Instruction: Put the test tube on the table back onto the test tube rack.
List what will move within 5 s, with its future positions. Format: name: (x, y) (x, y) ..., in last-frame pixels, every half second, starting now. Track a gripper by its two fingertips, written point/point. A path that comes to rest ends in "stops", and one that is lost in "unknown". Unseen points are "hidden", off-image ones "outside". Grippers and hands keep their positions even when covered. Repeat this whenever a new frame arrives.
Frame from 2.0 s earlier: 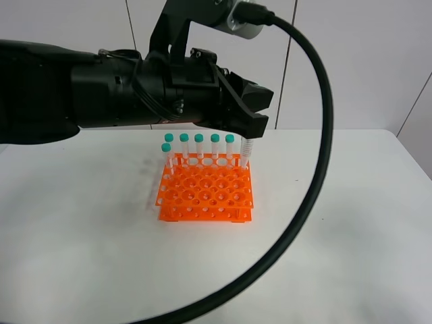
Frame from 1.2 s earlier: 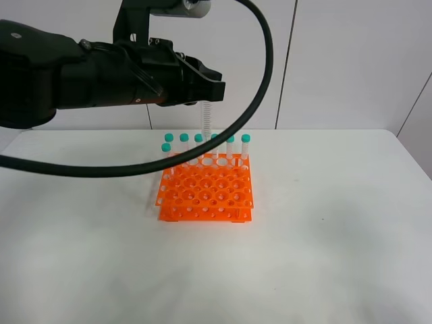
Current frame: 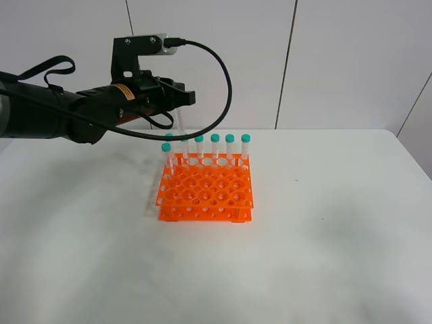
clear test tube with green cap: (180, 113) (176, 125) (178, 131) (184, 135) (186, 142) (185, 141) (184, 140) (184, 143) stops
black robot gripper: (194, 98)/(184, 87) (188, 113)/(179, 100) (190, 123)/(181, 107) (193, 127)/(185, 113) (197, 135)/(188, 120) (196, 134)/(186, 119) (194, 132)/(184, 119) (194, 136)/(184, 122) (198, 142)/(188, 125) stops

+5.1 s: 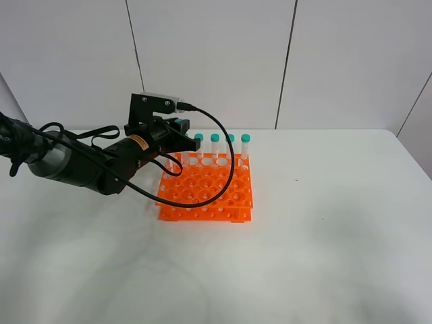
clear test tube with green cap: (183, 144) (183, 144) (183, 146) (182, 147) (182, 148) (182, 149) (183, 152) (183, 154) (183, 157) (184, 162) (184, 165)
black robot gripper: (199, 144)/(188, 124) (199, 144)/(188, 124) (199, 148)/(188, 127) (198, 148)/(188, 127) (197, 150)/(187, 128) (198, 152)/(188, 130) (199, 154)/(188, 133) (199, 158)/(188, 136) (199, 161)/(189, 139) (200, 166)/(189, 145) (200, 170)/(190, 149)

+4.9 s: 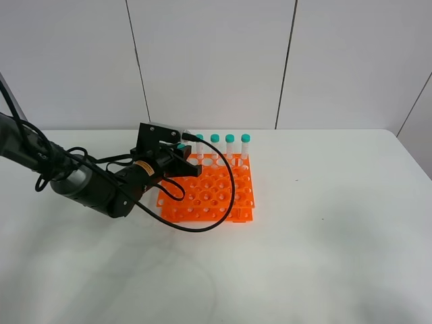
black robot gripper: (200, 170)/(190, 149) (200, 170)/(190, 149) (200, 170)/(190, 149) (201, 170)/(191, 149) (201, 170)/(191, 149) (201, 170)/(192, 149) (201, 169)/(192, 148) (201, 167)/(192, 146) (200, 162)/(191, 141) (196, 151)/(187, 128) (179, 138)/(174, 118)

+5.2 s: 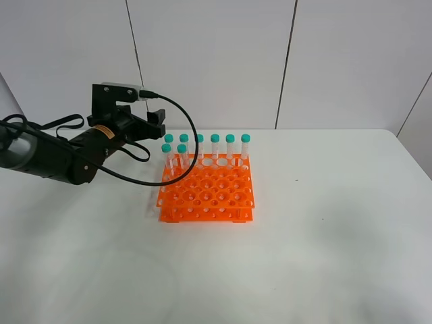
black robot gripper: (163, 131)/(163, 113) (127, 137)/(131, 125) (101, 156)/(105, 146) (80, 201)/(83, 188) (42, 243)/(48, 234) (20, 227)/(25, 218) (1, 206)/(5, 196) outside outside outside outside

